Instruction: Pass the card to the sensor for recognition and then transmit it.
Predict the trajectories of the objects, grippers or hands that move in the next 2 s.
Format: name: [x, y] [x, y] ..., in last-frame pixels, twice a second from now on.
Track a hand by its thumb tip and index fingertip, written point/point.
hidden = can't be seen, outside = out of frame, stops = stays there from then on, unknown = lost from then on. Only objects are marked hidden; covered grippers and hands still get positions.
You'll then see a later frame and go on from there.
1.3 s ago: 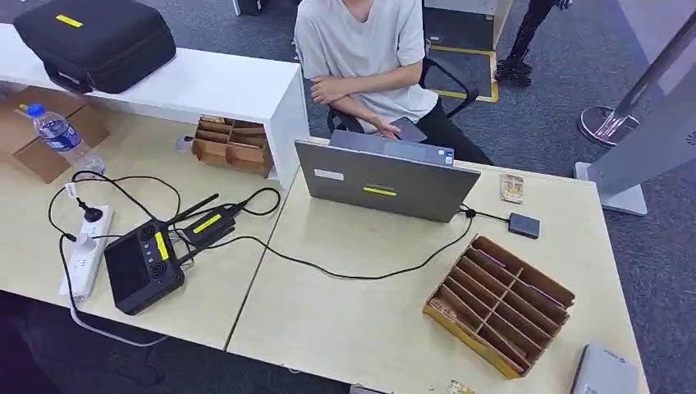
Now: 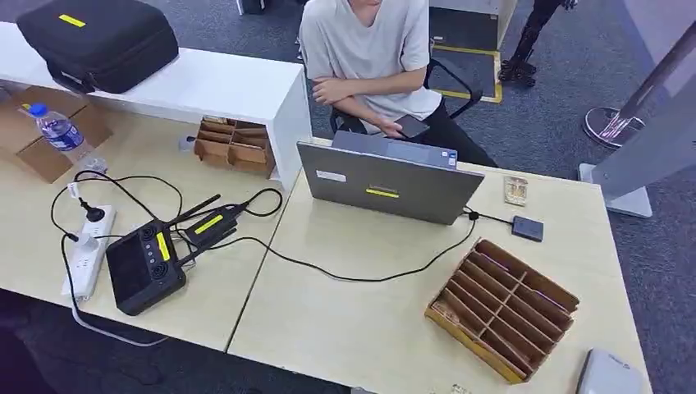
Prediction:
left hand: [315, 79]/[313, 88] [311, 69]/[308, 76] [310, 64]/[304, 71] [319, 73]/[313, 81] [326, 63]/[319, 70]

